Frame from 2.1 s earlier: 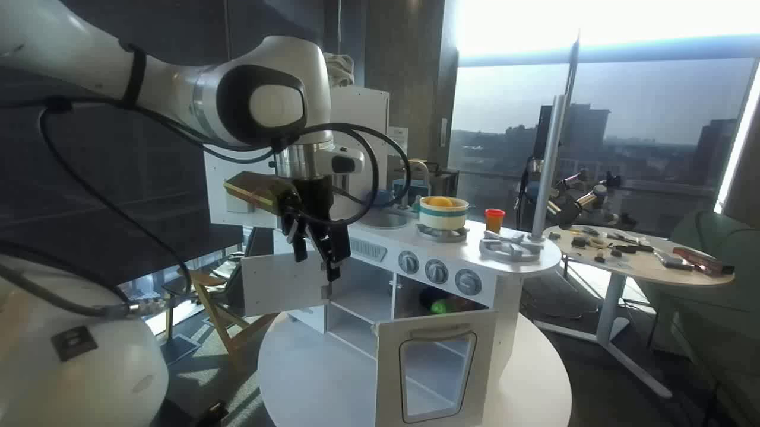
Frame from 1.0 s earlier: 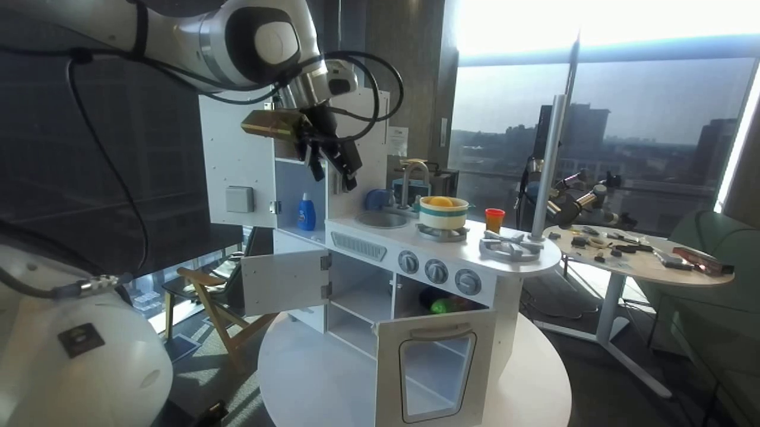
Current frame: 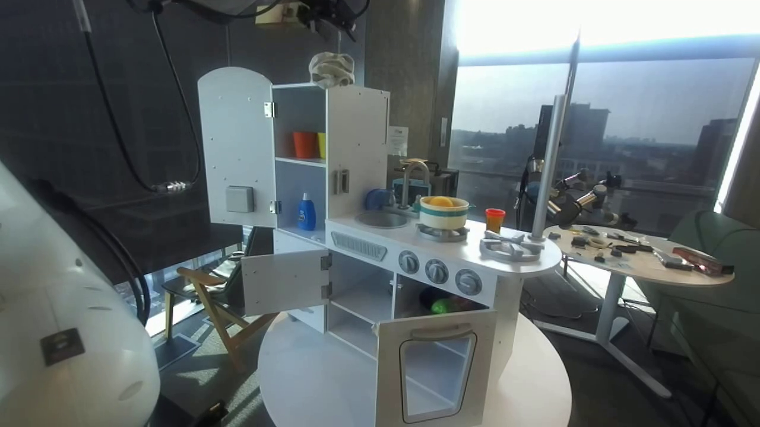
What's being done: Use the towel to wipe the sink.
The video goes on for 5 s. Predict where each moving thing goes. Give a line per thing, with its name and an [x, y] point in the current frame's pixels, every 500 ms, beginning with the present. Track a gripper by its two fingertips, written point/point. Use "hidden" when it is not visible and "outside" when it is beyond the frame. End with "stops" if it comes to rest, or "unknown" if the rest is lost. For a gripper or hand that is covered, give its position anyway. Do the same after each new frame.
white towel: [331, 70] [331, 70] [333, 70] [335, 71] [336, 71] [341, 69] [367, 79] [403, 111] [386, 152] [372, 182] [369, 194]
gripper: [356, 37]/[330, 37] [333, 32]/[307, 33] [332, 53]/[308, 54] [345, 67]/[326, 68] [342, 61]/[337, 61] [348, 50]/[347, 50] [381, 26]/[380, 26] [414, 44]/[413, 44] [390, 105]/[389, 105] [389, 141]/[388, 141] [380, 168]/[379, 168]

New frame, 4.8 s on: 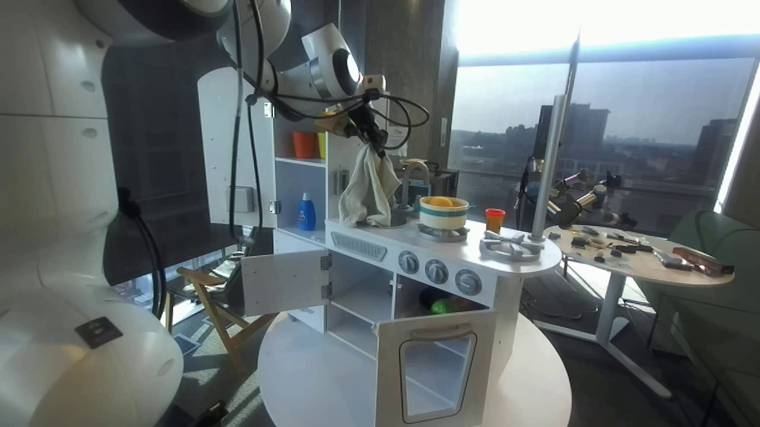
white towel: [369, 189] [368, 202] [366, 208] [366, 209] [366, 209] [366, 209] [367, 212] [370, 214] [373, 216] stops
gripper: [383, 157]/[382, 156] [378, 184]/[377, 184] [374, 200]/[373, 199] [383, 200]/[374, 197] [387, 174]/[363, 170] [380, 186]/[354, 183] [374, 208]/[354, 205] [366, 220]/[361, 219] [369, 222]/[367, 221] [372, 229]/[370, 229] [386, 226]/[383, 225]

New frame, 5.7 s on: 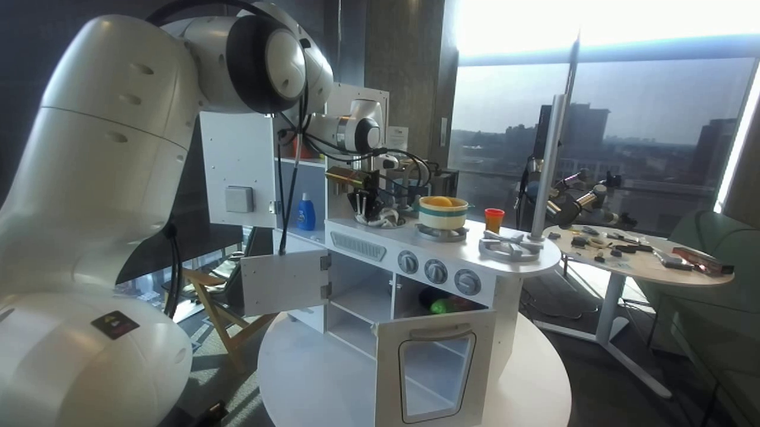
white towel: [375, 215] [383, 217] [391, 219] [390, 219] [389, 219] [389, 219] [390, 215] [400, 188] [395, 149] [371, 111] [347, 74]
gripper: [368, 228]/[366, 227] [371, 225]/[369, 225] [391, 230]/[389, 229] [376, 231]/[374, 231] [373, 227]/[371, 226] [388, 230]/[387, 229] [388, 223]/[387, 222] [404, 179]/[402, 178] [411, 96]/[409, 95] [390, 28]/[389, 27] [339, 19]/[337, 17]

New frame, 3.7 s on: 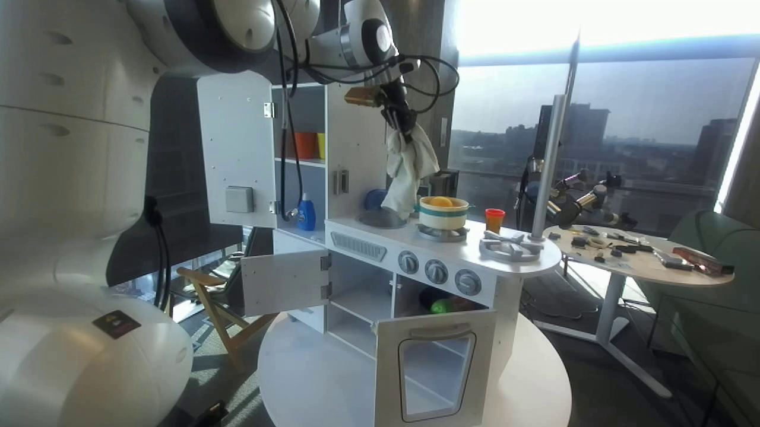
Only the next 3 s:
white towel: [407, 168] [383, 131] [359, 94] [337, 60] [338, 65] [339, 71] [340, 75]
gripper: [410, 142]/[408, 142] [407, 58]/[405, 57] [368, 16]/[366, 15] [321, 33]/[319, 32] [334, 68]/[332, 67] [325, 50]/[310, 44] [361, 34]/[339, 31]

